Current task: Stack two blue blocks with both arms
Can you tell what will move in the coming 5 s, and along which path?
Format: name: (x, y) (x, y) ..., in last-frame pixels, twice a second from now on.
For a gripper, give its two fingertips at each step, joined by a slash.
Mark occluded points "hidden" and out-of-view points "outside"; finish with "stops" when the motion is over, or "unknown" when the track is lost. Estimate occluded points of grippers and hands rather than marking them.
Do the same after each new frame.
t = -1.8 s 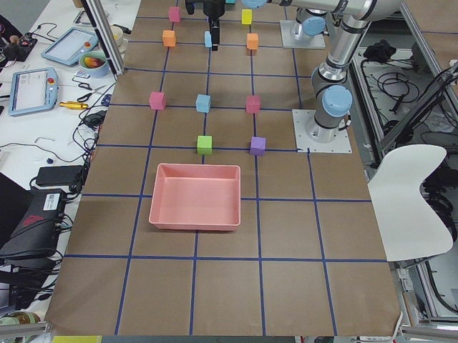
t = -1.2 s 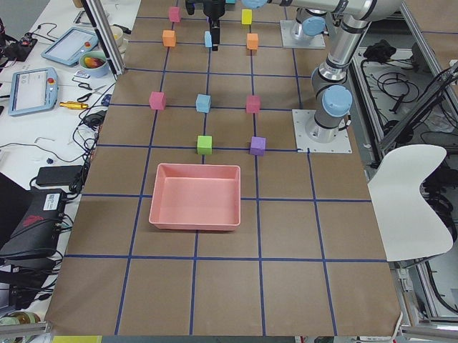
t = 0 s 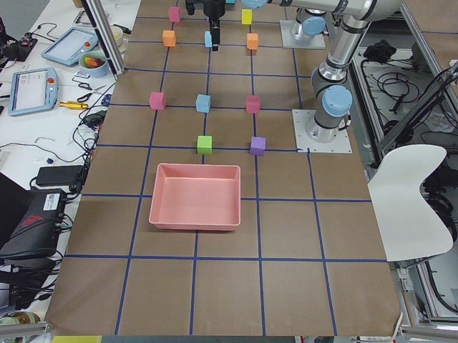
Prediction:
light blue block: (211, 39) (211, 39) (211, 39) (211, 39) (211, 39) (212, 39) (213, 39) (222, 49) (229, 61) (230, 67) (230, 68)
robot's left gripper: (215, 52)/(213, 37) (215, 52)/(213, 37) (215, 51)/(213, 37) (215, 51)/(213, 37) (215, 51)/(213, 37) (215, 51)/(213, 37) (215, 51)/(213, 37) (215, 52)/(213, 37) (208, 59)/(207, 44) (195, 75)/(195, 60) (195, 92)/(196, 78)
robot's right gripper: outside outside (212, 11)/(211, 2) (208, 26)/(208, 17) (210, 39)/(210, 30) (210, 45)/(211, 36) (211, 42)/(211, 36) (222, 51)/(223, 45) (229, 67)/(230, 60) (229, 72)/(230, 66) (232, 74)/(233, 68)

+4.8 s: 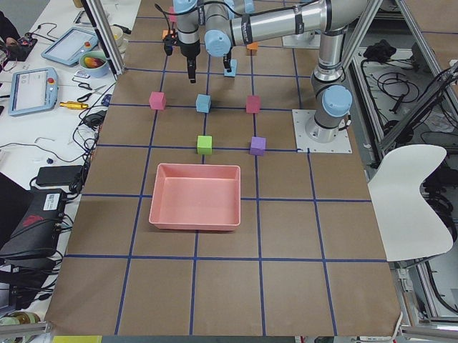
light blue block: (203, 104) (203, 104) (203, 104) (203, 104) (203, 104) (203, 104) (203, 95) (207, 82) (216, 73) (225, 65) (231, 60)
robot's left gripper: (194, 86)/(194, 72) (197, 98)/(197, 84) (199, 103)/(200, 90) (204, 107)/(204, 94) (206, 109)/(207, 96) (207, 109)/(208, 99) (205, 103)/(205, 97) (213, 81)/(213, 75) (227, 65)/(227, 59) (233, 62)/(233, 56) (236, 63)/(236, 57)
robot's right gripper: (230, 73)/(231, 67) (232, 75)/(233, 69) (231, 75)/(232, 69) (232, 76)/(233, 70) (227, 70)/(229, 60) (214, 41)/(218, 31) (218, 13)/(220, 4) outside outside outside outside

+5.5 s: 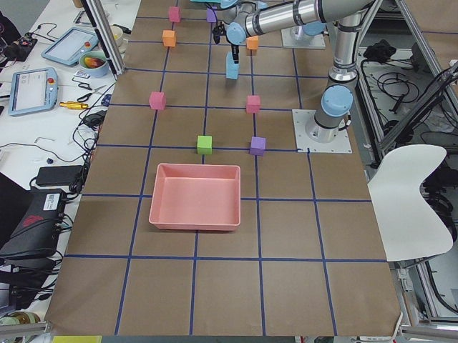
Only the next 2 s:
robot's left gripper: (237, 64)/(237, 58) (238, 66)/(238, 57) (234, 62)/(234, 50) (220, 53)/(220, 39) (213, 50)/(213, 35)

